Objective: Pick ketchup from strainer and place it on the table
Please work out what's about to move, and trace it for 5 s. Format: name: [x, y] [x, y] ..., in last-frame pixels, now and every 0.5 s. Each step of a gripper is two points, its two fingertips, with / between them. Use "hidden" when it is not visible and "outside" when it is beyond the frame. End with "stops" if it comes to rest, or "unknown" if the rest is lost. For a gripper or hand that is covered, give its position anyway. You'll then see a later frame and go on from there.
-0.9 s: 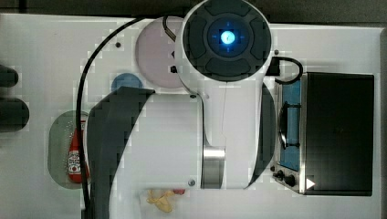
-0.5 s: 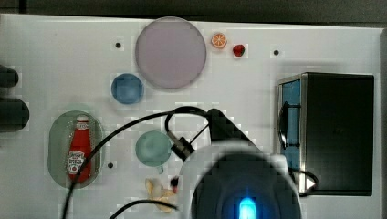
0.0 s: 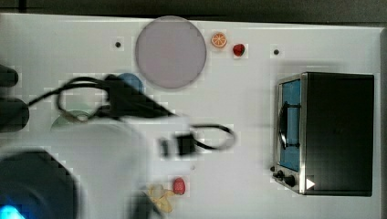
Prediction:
red ketchup bottle: hidden [80, 152] [80, 152] [80, 152] [80, 152] [81, 152] [81, 151] [76, 145] [106, 109] hidden hidden
gripper: [161, 147]/[121, 120] [95, 151]/[61, 143] [64, 149]/[30, 146] [82, 152]/[53, 151] [86, 159]/[60, 156] [87, 154]/[68, 151] [86, 158]/[67, 154] [74, 152]/[51, 147] [125, 115]/[103, 108] [223, 125]/[204, 115] [236, 128]/[219, 118]

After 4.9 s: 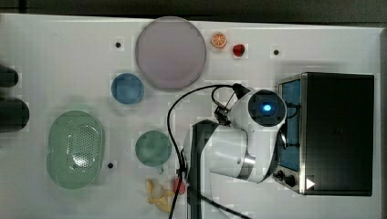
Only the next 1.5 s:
gripper: [241, 131]/[224, 120] [215, 131]/[199, 124] [215, 136]/[193, 127] [223, 126]/[196, 111]

